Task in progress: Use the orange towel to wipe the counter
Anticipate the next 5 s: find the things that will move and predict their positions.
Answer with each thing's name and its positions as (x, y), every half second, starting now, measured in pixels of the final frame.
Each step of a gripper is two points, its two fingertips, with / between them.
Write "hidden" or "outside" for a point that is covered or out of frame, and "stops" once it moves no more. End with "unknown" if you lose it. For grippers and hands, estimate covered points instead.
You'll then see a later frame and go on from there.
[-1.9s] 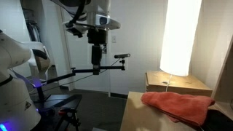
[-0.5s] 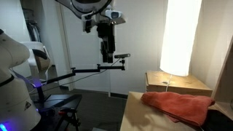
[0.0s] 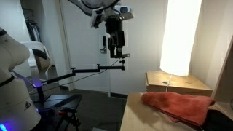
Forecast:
gripper: (119, 58)/(113, 58) (124, 57)/(116, 57) (124, 57)/(116, 58) (130, 62)/(121, 62) (145, 65)/(132, 63) (150, 68)/(137, 66) (154, 69)/(143, 65) (159, 75)/(150, 70) (163, 83)/(154, 78) (162, 85)/(153, 80) (165, 85)/(158, 78)

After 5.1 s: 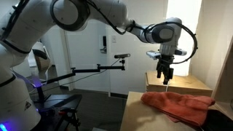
gripper: (165, 85)/(159, 78) (165, 86)/(158, 79) (162, 94)/(157, 87) (165, 97)/(161, 90) (167, 99)/(164, 92) (165, 101)/(163, 94) (164, 102)/(162, 95) (164, 102)/(162, 95) (161, 99)/(158, 93) (165, 101)/(162, 94) (171, 102)/(168, 95)

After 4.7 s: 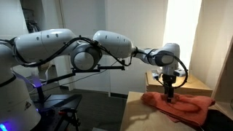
orange towel: (179, 106) (179, 106) (179, 106) (177, 105) (171, 104) (169, 104) (173, 108) (175, 111) (171, 106) (166, 102) (166, 102)
gripper: (169, 102)/(166, 95) (171, 103)/(168, 95) (171, 103)/(169, 98) (168, 103)/(168, 101) (161, 102)/(161, 101) (159, 103)/(158, 102) (162, 107)/(162, 106) (166, 111)/(166, 110) (165, 109)/(165, 108) (157, 100)/(157, 99) (154, 98)/(154, 97)

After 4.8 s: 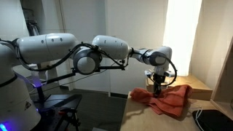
orange towel: (163, 100) (169, 105) (174, 110) (176, 111) (176, 111) (170, 106) (169, 104) stops
gripper: (155, 98)/(154, 98) (156, 99)/(155, 99) (164, 108)/(164, 108) (167, 112)/(167, 111) (166, 111)/(167, 110) (160, 104)/(160, 103) (157, 101)/(157, 100) (159, 100)/(158, 100) (159, 100)/(158, 100) (159, 101)/(158, 98) (164, 94)/(162, 88)

